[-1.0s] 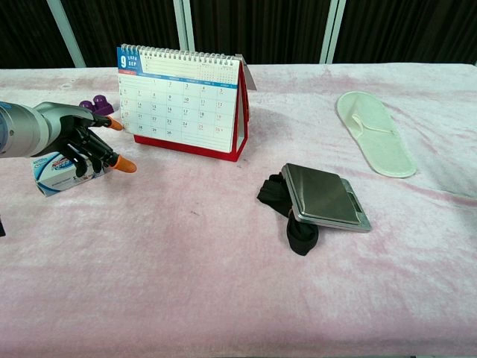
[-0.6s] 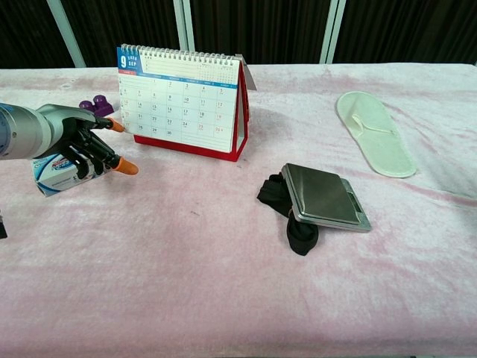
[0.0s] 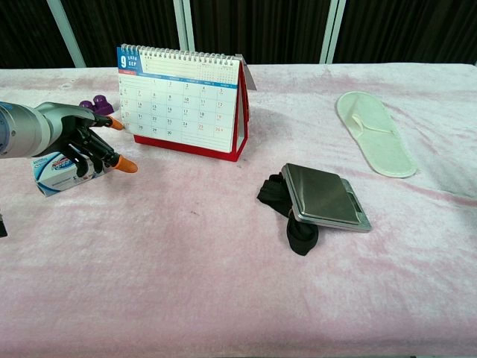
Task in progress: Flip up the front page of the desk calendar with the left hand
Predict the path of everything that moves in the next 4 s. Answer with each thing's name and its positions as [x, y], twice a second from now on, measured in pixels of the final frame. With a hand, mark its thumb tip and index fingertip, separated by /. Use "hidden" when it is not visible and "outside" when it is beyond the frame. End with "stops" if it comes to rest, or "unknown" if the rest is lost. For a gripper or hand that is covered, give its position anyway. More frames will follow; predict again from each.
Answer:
desk calendar's September page: [177, 101] [177, 101] [177, 100] [174, 75] [183, 19] [188, 10] [194, 18] [197, 54] [196, 46]
left robot hand: [136, 170]/[122, 128] [138, 171]/[123, 128] [152, 172]/[138, 126] [167, 155]/[158, 111] [173, 111]/[173, 66] [168, 61]/[174, 1] [157, 87]/[183, 11] [149, 102]/[174, 37] [151, 92]/[172, 25]

